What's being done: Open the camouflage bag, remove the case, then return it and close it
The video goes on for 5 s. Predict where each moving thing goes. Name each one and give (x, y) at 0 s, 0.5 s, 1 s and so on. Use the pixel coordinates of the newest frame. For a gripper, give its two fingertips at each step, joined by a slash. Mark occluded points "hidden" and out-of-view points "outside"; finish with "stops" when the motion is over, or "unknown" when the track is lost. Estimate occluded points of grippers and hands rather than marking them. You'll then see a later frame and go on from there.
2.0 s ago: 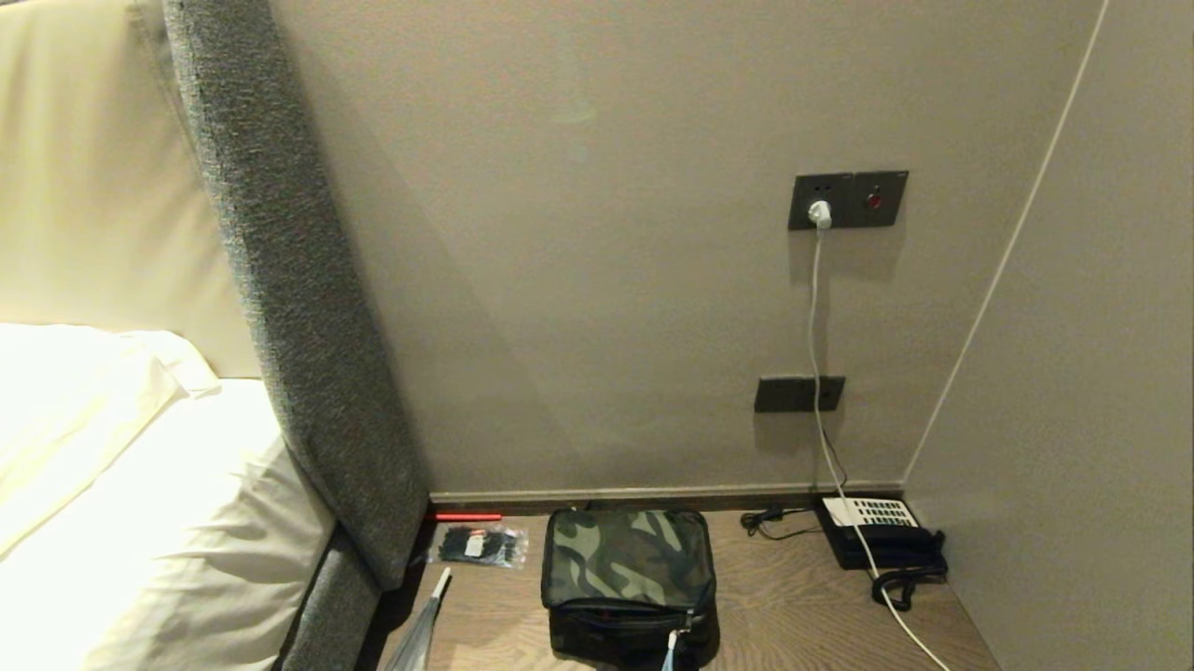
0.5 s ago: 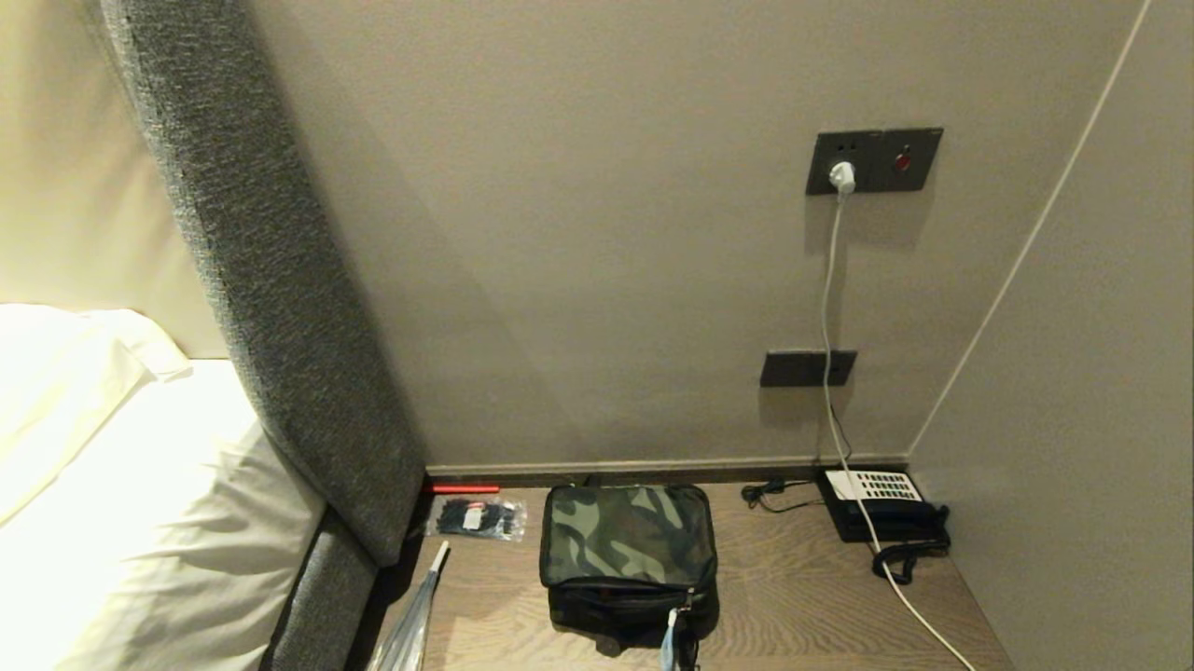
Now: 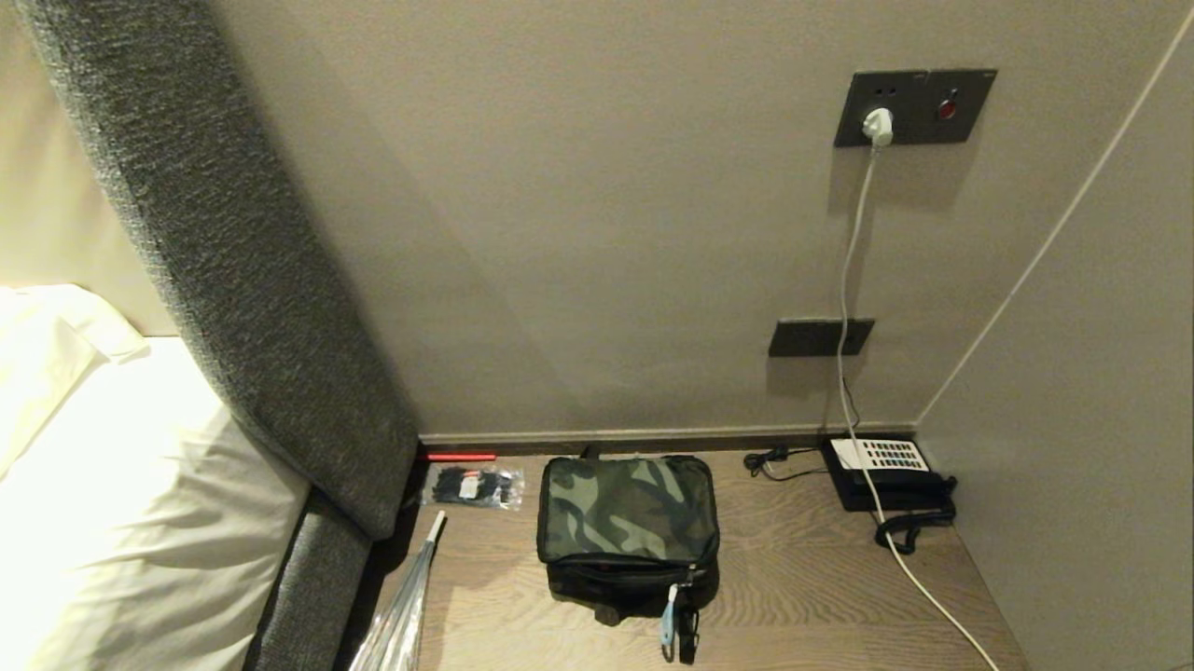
camouflage bag: (629, 537) (629, 509) (629, 484) (629, 459) (630, 433) (631, 414) (633, 401) (634, 388) stops
robot's right gripper: outside outside outside outside outside outside outside outside outside outside (997, 508)/(999, 508)

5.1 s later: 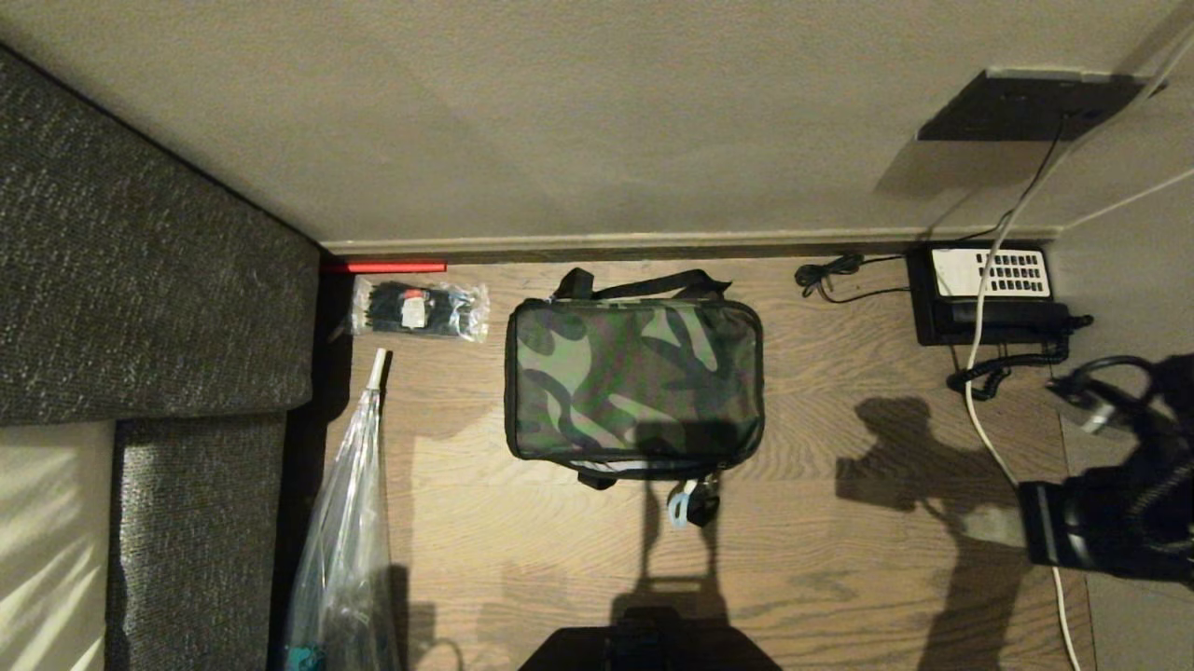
camouflage bag: (634, 386) (634, 386) (634, 386) (634, 386) (634, 384) (633, 381) (631, 378) (647, 391) (653, 399) stops
robot's right gripper: (958, 493)/(959, 493) (759, 439)/(767, 440) (694, 476)/(740, 475) (662, 460)/(718, 465) (660, 448)/(721, 449) (677, 448)/(708, 449) (699, 452)/(702, 452) (720, 467)/(722, 467) (705, 478)/(740, 472) (708, 525)/(762, 505) (693, 508)/(753, 490)

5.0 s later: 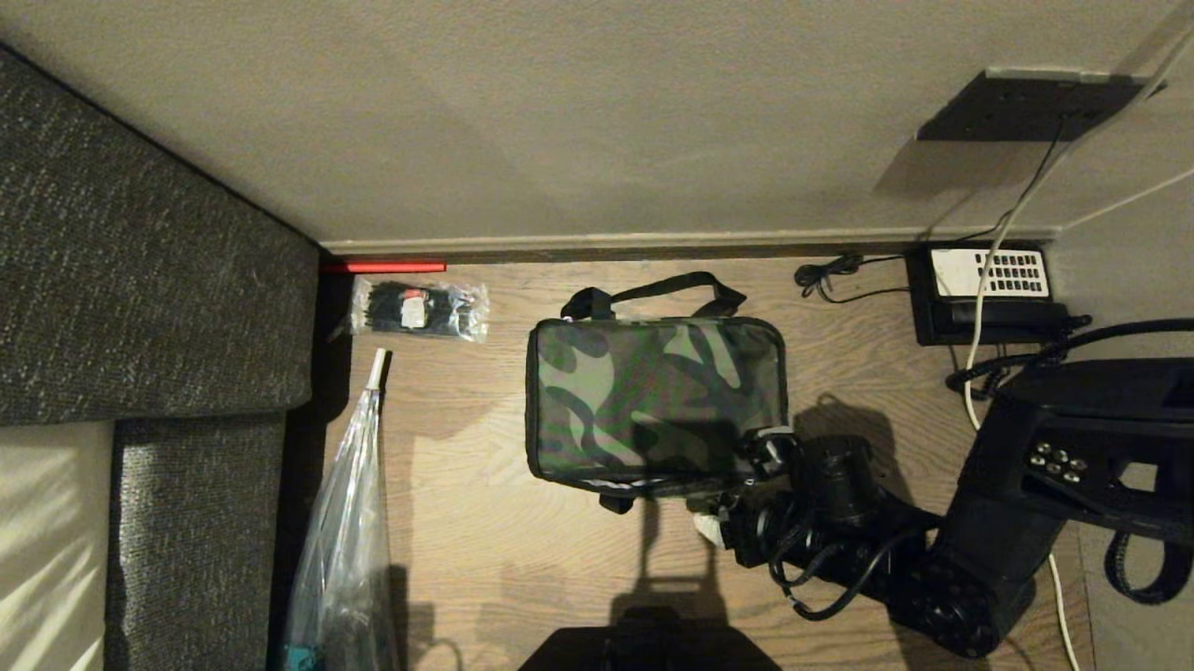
camouflage bag: (657, 404) (657, 404) (657, 404) (663, 405) (670, 406) (677, 406) (646, 391) (622, 379) (631, 392) (638, 394) (647, 398)
robot's right gripper: (693, 508)/(753, 490) (684, 475)/(746, 460) (708, 477)/(730, 472) (735, 478)/(738, 477) (781, 468)/(784, 467) (772, 461)/(775, 461) (691, 427)/(694, 427) (688, 457)/(691, 457) (697, 478)/(700, 478) (723, 471)/(726, 470) (742, 462)/(745, 462)

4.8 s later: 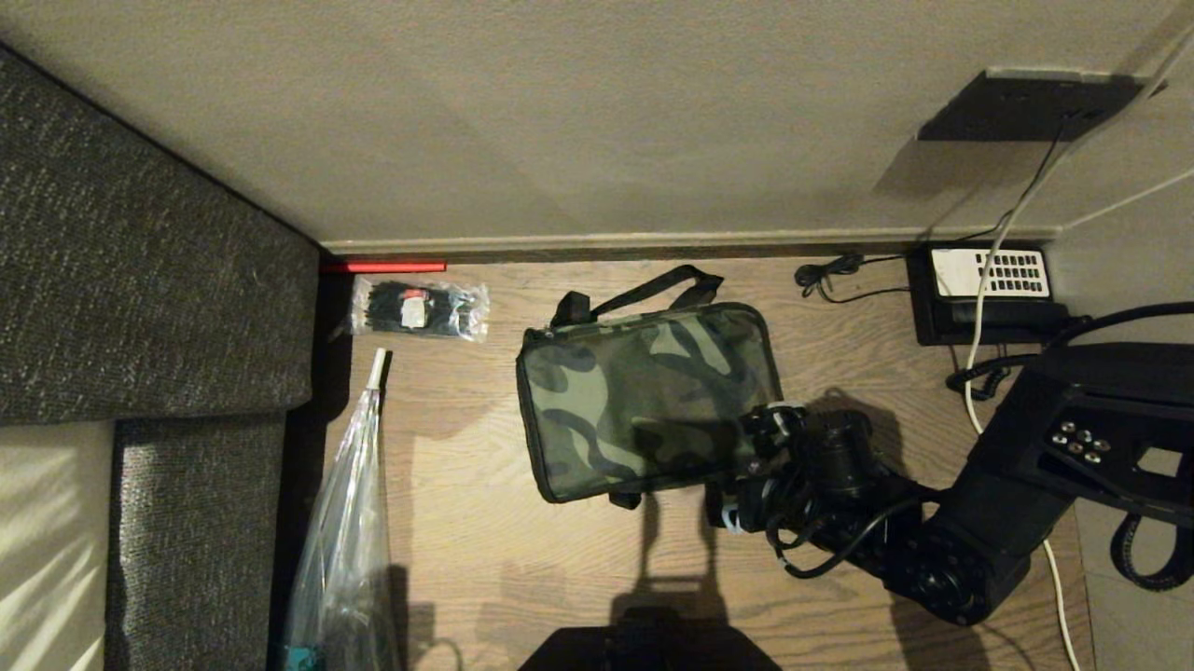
robot's right gripper: (742, 467)/(745, 466) (717, 458)/(720, 457) (679, 462)/(683, 463) (683, 461)/(695, 461) (701, 499)/(749, 487) (690, 493)/(748, 477) (685, 483)/(747, 466) (722, 468)/(788, 448) (739, 485)/(807, 462) (703, 509)/(769, 491) (689, 489)/(752, 467)

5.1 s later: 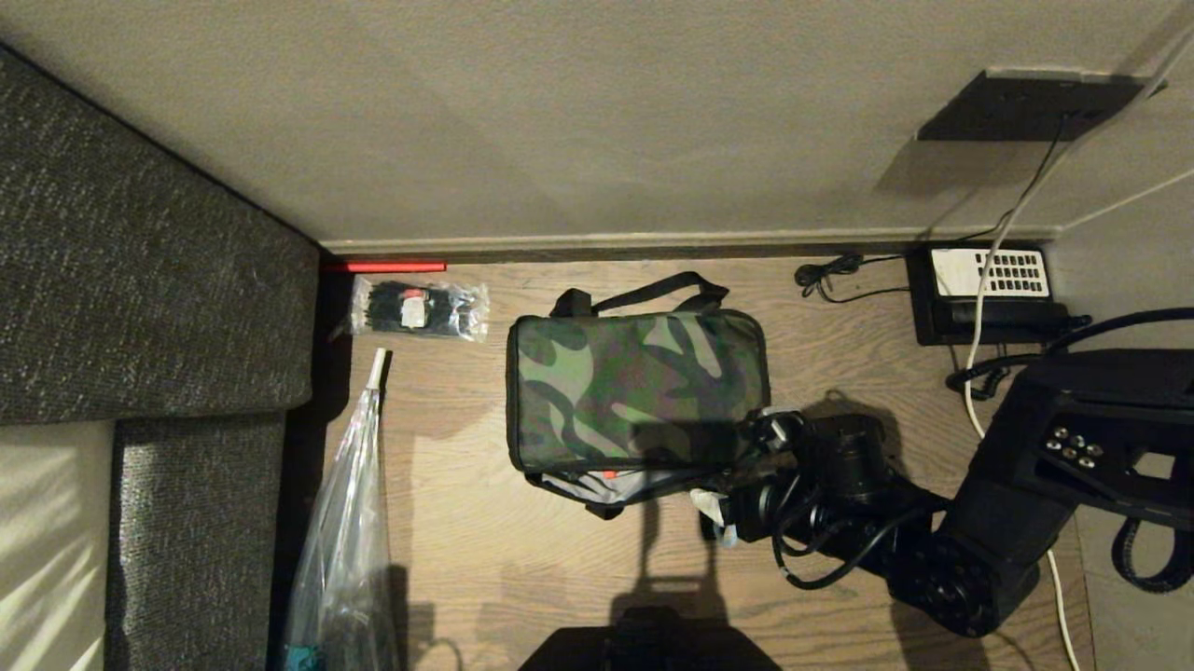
robot's right gripper: (689, 485)/(752, 464) (710, 479)/(755, 464) (738, 482)/(739, 482) (744, 480)/(746, 479) (758, 473)/(759, 472) (777, 467)/(778, 466) (799, 461)/(800, 460) (813, 447)/(815, 447) (825, 434)/(826, 434) (819, 410)/(821, 409) (805, 389)/(807, 388)

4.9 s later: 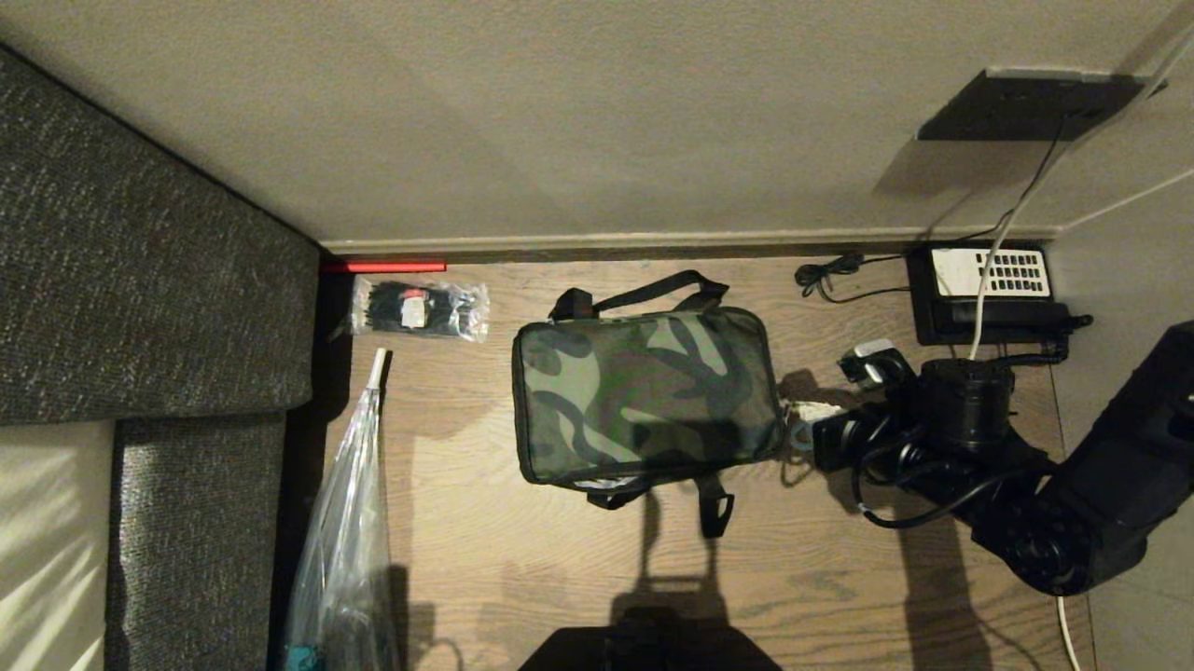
camouflage bag: (645, 399) (646, 399) (648, 398) (649, 397) (649, 395) (649, 391) (649, 390) (639, 398) (626, 405) stops
robot's right gripper: (807, 392)/(809, 392) (799, 370)/(801, 369) (789, 342)/(791, 341) (778, 324)/(780, 324) (777, 321)/(778, 321) (773, 301)/(775, 301) (769, 294)/(770, 293) (753, 326)/(755, 325) (731, 377)/(732, 377) (732, 369)/(734, 369) (767, 354)/(768, 354)

